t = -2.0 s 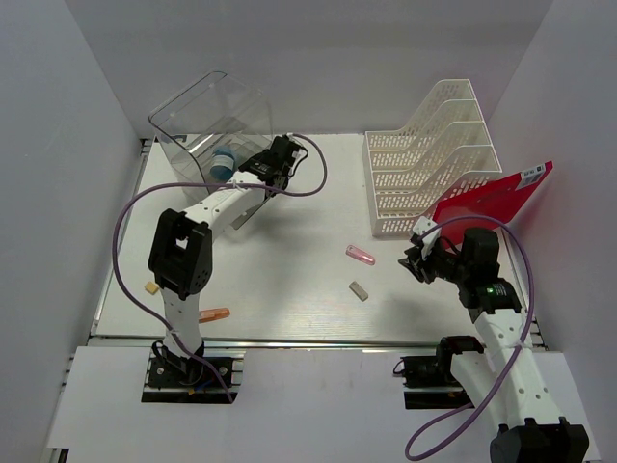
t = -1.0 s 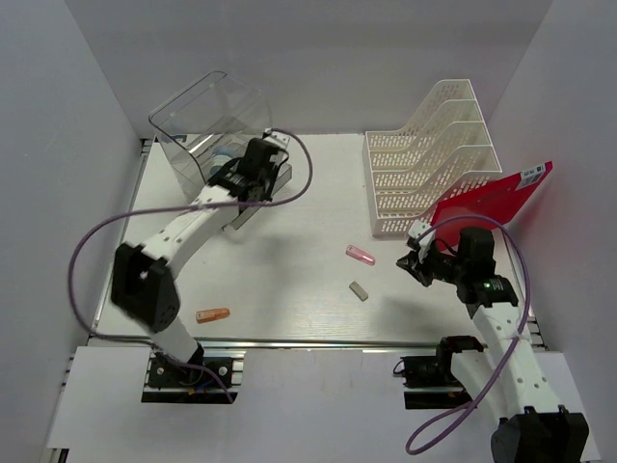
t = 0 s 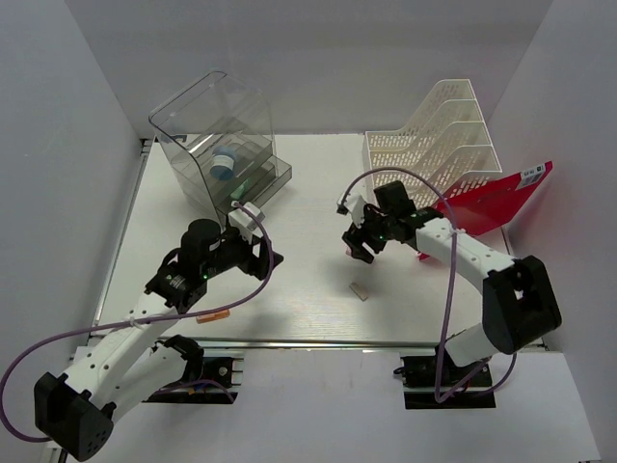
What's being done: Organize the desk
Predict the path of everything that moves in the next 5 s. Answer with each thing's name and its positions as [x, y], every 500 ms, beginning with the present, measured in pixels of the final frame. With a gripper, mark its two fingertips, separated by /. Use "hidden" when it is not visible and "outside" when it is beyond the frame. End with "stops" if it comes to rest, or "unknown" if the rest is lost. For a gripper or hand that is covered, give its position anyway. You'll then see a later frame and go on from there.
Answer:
pink highlighter: [361, 255] [361, 255] [361, 255] [361, 256] hidden hidden hidden hidden hidden hidden [257, 189]
robot's left gripper: [262, 240]/[283, 257] [260, 239]/[281, 255] [259, 238]/[281, 254] [254, 236]/[277, 251] [232, 225]/[259, 237] [223, 223]/[251, 234] [222, 222]/[251, 233] [224, 223]/[249, 232] [252, 230]/[252, 230] [227, 283]/[247, 265] [207, 312]/[219, 289]
robot's right gripper: [352, 256]/[363, 236] [350, 261]/[362, 243] [355, 261]/[360, 253] [351, 244]/[354, 238] [301, 190]/[301, 182] [266, 184]/[264, 176] [258, 184]/[255, 175] [261, 185]/[258, 178] [329, 174]/[329, 174] [354, 256]/[363, 241] [359, 246]/[367, 234]

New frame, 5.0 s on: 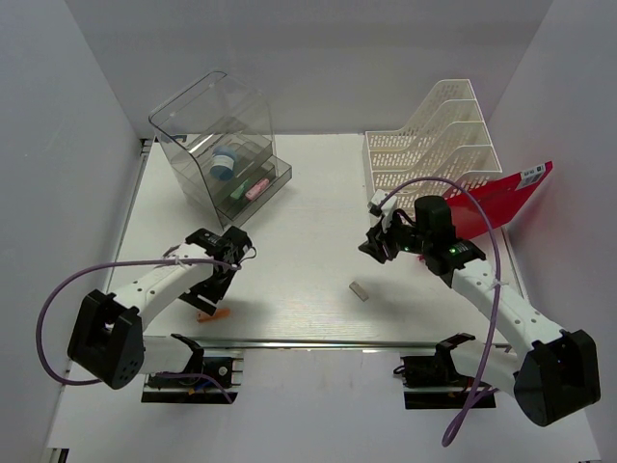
orange highlighter: [213, 314] [213, 314] [213, 312] [240, 266] hidden hidden hidden hidden hidden hidden [250, 180]
clear middle drawer: [250, 188] [250, 188] [250, 188] [250, 188] [250, 188] [250, 188] [250, 188] [250, 188] [250, 188] [244, 181] [235, 173]
robot's left gripper: [207, 311]/[220, 288] [209, 322]/[218, 299] [214, 314]/[217, 305] [240, 270]/[246, 266] [261, 199]/[268, 202] [253, 177]/[259, 181] [245, 175]/[252, 181] [244, 176]/[254, 183] [280, 197]/[280, 197] [261, 198]/[261, 198] [245, 194]/[245, 194]

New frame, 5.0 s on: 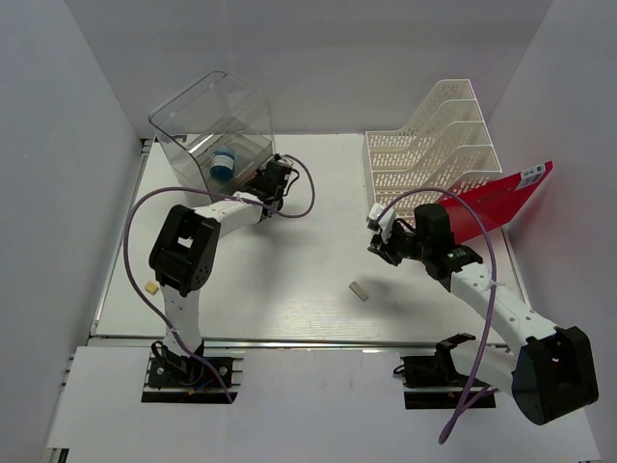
clear bottom drawer: [236, 183] [236, 183] [235, 183] [235, 182] [235, 182] [235, 182] [235, 182] [235, 182] [235, 182] [242, 190] [248, 197]
robot's left gripper: [245, 194]/[245, 194] [243, 190]/[243, 190] [243, 190]/[243, 190] [245, 189]/[250, 193] [248, 192]/[251, 195] [246, 190]/[250, 193] [245, 190]/[248, 192] [243, 191]/[245, 194] [244, 192]/[244, 192] [254, 200]/[254, 200] [261, 207]/[261, 207]

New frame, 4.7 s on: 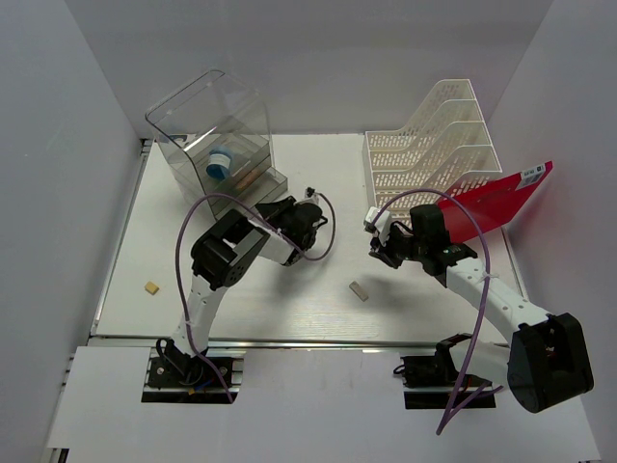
robot's left gripper: [258, 206]/[258, 206] [259, 199]/[271, 208] [258, 205]/[261, 206] [216, 252]/[236, 247] [203, 254]/[231, 245] [198, 253]/[226, 247] [195, 254]/[223, 247] [193, 253]/[221, 247] stops
robot's right gripper: [370, 252]/[371, 249] [368, 258]/[375, 244] [372, 253]/[372, 252] [371, 256]/[375, 248] [362, 275]/[370, 255] [359, 291]/[368, 268] [356, 295]/[365, 278] [357, 284]/[358, 279] [319, 208]/[319, 203] [274, 195]/[273, 190] [262, 189]/[261, 184]

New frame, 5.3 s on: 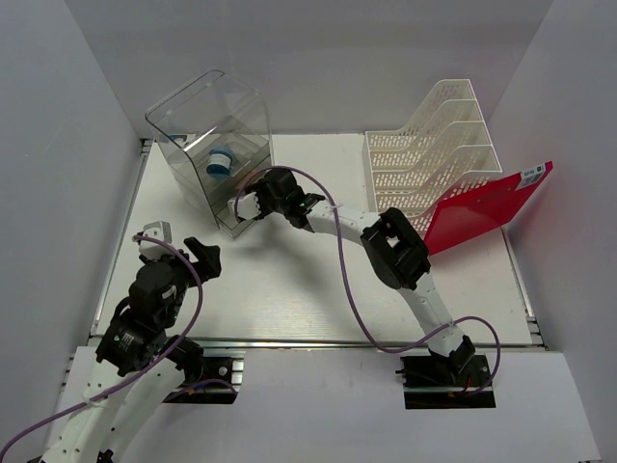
yellow eraser: hidden hidden hidden hidden hidden [151, 287] [152, 287] [163, 276] [195, 245] [234, 225] [258, 199]
robot's left gripper: [189, 253]/[217, 246] [204, 250]/[204, 250] [207, 271]/[232, 260] [176, 278]/[199, 259] [151, 296]/[168, 275] [146, 299]/[161, 282] [147, 289]/[157, 275] [154, 281]/[158, 276] [191, 242]/[195, 239] [231, 215]/[235, 215] [269, 182]/[274, 184]
robot's right gripper: [263, 194]/[260, 181] [270, 192]/[270, 192] [342, 261]/[345, 249] [362, 288]/[365, 277] [373, 278]/[374, 274] [379, 275]/[381, 271] [384, 272]/[387, 268] stops

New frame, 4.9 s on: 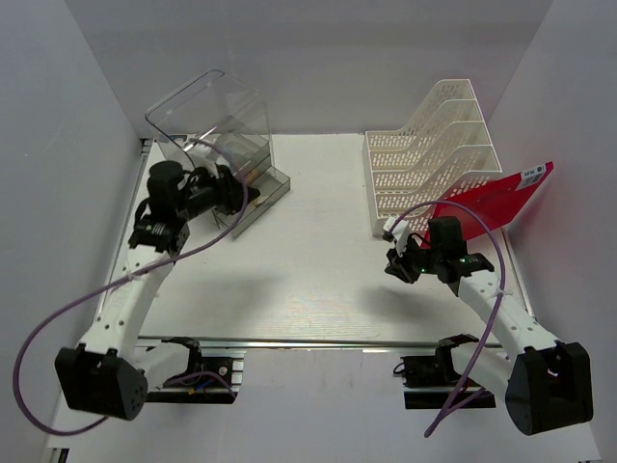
yellow eraser: [258, 199] hidden hidden hidden hidden hidden hidden [243, 205] hidden hidden hidden
clear bottom drawer: [250, 199] [250, 199] [250, 199] [250, 199] [250, 199] [250, 199] [249, 198] [242, 191] [237, 185] stops
robot's left gripper: [255, 190]/[259, 192] [269, 187]/[274, 191] [257, 183]/[261, 188] [249, 192]/[257, 200] [258, 192]/[258, 192] [278, 212]/[278, 212] [261, 218]/[261, 218] [247, 209]/[257, 215] [242, 205]/[254, 213] [237, 201]/[250, 209] [258, 216]/[260, 217]

